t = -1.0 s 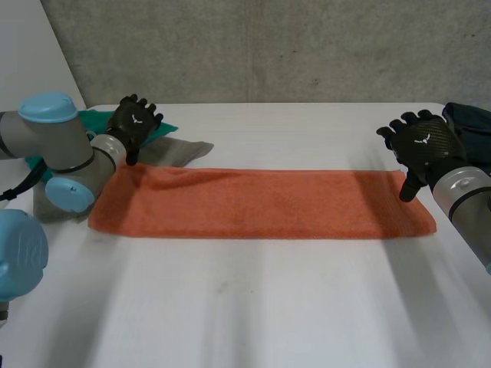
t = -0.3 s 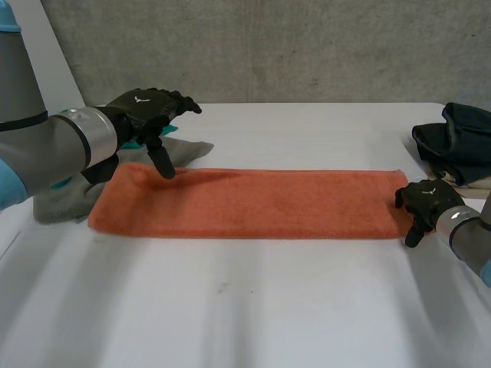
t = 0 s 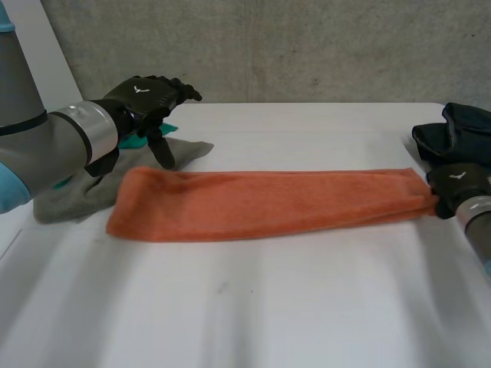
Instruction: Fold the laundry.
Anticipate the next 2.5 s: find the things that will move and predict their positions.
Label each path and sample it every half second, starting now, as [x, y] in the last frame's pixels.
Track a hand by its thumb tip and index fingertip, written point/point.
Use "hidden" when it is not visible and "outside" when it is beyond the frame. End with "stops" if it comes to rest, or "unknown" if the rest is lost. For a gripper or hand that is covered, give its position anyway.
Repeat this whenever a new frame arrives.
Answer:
orange towel: [265, 204] [298, 216] [250, 222] [250, 222] [229, 227] [225, 228]
left robot hand: [170, 166]/[200, 99] [156, 157]/[185, 88] [136, 173]/[163, 107] [216, 210]/[245, 149] [144, 186]/[165, 123] [211, 199]/[227, 138]
right robot hand: [442, 215]/[433, 192] [386, 166]/[363, 130] [193, 209]/[190, 166] [341, 251]/[328, 217] [235, 267]/[192, 218] [262, 226]/[243, 163]

